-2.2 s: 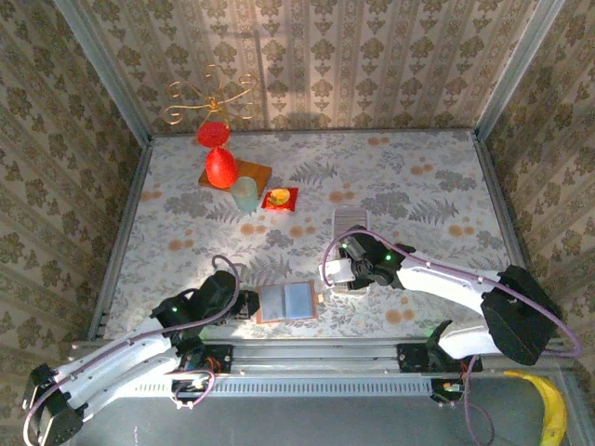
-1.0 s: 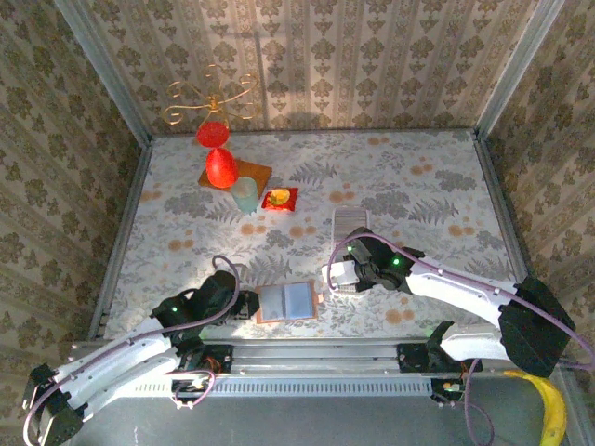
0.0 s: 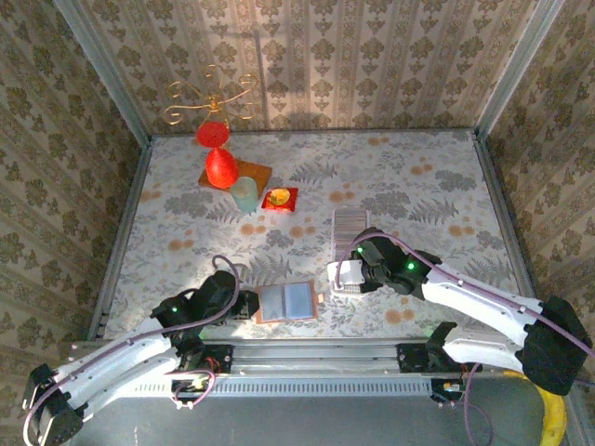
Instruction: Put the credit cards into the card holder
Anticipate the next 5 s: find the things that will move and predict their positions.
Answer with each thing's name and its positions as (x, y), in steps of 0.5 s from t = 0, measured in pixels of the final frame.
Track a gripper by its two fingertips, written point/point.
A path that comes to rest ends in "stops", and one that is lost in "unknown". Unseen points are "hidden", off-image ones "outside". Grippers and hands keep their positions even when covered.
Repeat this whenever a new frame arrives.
robot's right gripper: (351, 268)/(351, 266) (350, 262)/(350, 262) (351, 254)/(351, 254) (352, 268)/(352, 268) (350, 278)/(350, 278) (349, 275)/(350, 266) (349, 280)/(351, 247) (347, 275)/(347, 253) (347, 272)/(347, 262) (348, 269)/(348, 261) (348, 266)/(348, 263)

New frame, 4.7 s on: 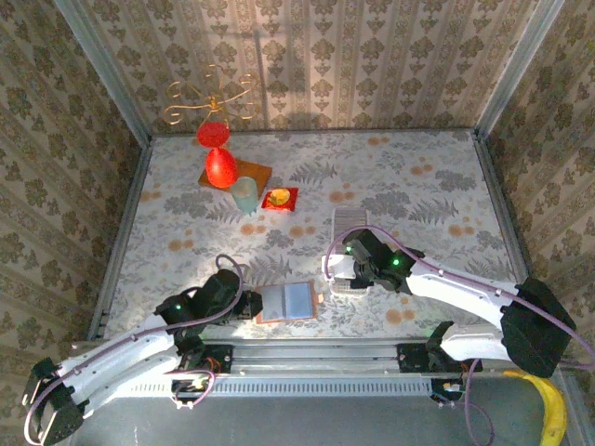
white credit card: hidden hidden (348, 276) (323, 269) (298, 297) (293, 298) (290, 299) stops
robot's right gripper: (348, 268)/(348, 262) (349, 265)/(349, 263) (348, 270)/(348, 270) (327, 266)/(327, 266) (300, 291)/(300, 291) (296, 288)/(296, 288) (293, 289)/(293, 289) (292, 292)/(292, 292) (297, 295)/(297, 295) (294, 295)/(294, 295) (292, 296)/(292, 296)

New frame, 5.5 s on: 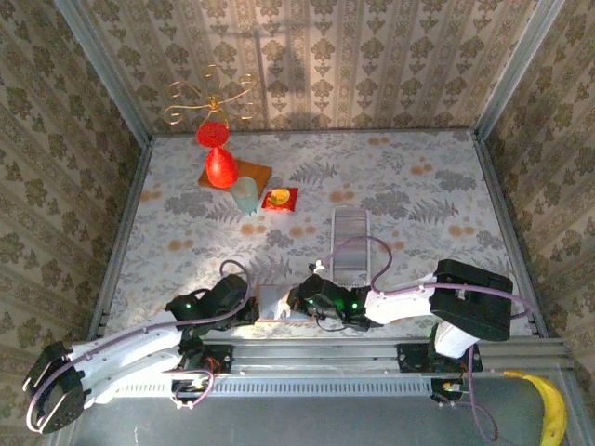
white credit card: (287, 305) (281, 305) (279, 305) (276, 305) stops
robot's right gripper: (291, 298)/(291, 298) (288, 299)/(289, 299) (282, 299)/(285, 300) (285, 302)/(287, 302) (281, 302)/(286, 302) (290, 299)/(301, 298) (299, 308)/(311, 307) (296, 311)/(310, 310) (288, 310)/(305, 308) (289, 307)/(305, 308) (292, 305)/(309, 305)

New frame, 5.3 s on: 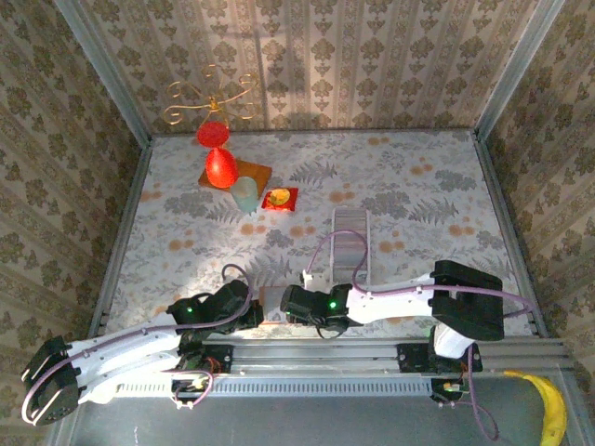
robot's left gripper: (262, 313)/(262, 313) (262, 313)/(262, 313) (262, 313)/(262, 313) (262, 311)/(263, 310) (251, 309)/(255, 308) (242, 301)/(245, 300) (236, 301)/(245, 299) (253, 304)/(265, 303) (259, 304)/(270, 303) (260, 310)/(271, 310) (266, 314)/(276, 314)
robot's right gripper: (295, 310)/(312, 310) (286, 308)/(304, 308) (278, 305)/(295, 306) (271, 305)/(288, 307) (267, 302)/(283, 305) (257, 299)/(274, 302) (244, 285)/(262, 288) (286, 251)/(302, 240) (340, 266)/(348, 242) (352, 278)/(352, 249) (348, 276)/(345, 246)

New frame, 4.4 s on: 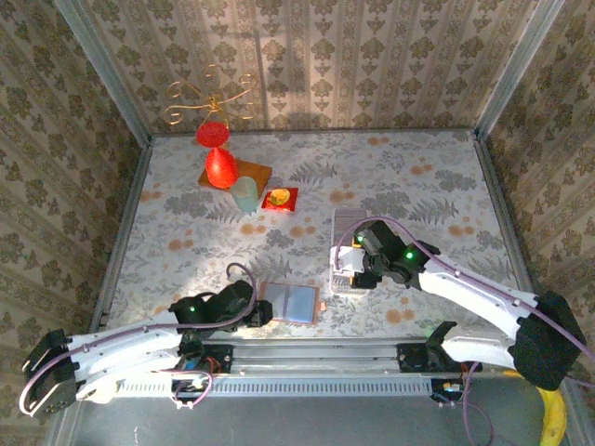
white patterned credit card: hidden hidden hidden hidden hidden hidden (339, 269) (310, 299) (300, 300) (296, 303) (295, 305)
robot's right gripper: (353, 276)/(354, 248) (348, 276)/(346, 245) (348, 275)/(346, 254) (349, 272)/(347, 261) (350, 268)/(350, 265) (348, 271)/(348, 271) (342, 266)/(342, 266) (311, 293)/(311, 293) (298, 294)/(298, 294) (296, 296)/(296, 296) (292, 299)/(292, 299)

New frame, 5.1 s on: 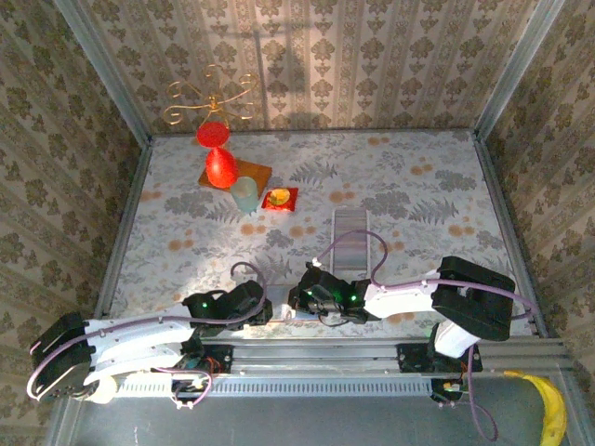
white patterned credit card: (295, 306) (293, 307) (287, 306) (287, 306) (288, 305) (288, 305) (285, 305) stops
robot's right gripper: (291, 299)/(292, 299) (291, 297)/(303, 300) (285, 295)/(293, 297) (289, 297)/(295, 298) (292, 298)/(292, 298) (295, 297)/(296, 297) (290, 300)/(297, 301) (293, 301)/(301, 301) (286, 301)/(292, 301) (294, 301)/(304, 302) (309, 310)/(321, 310)

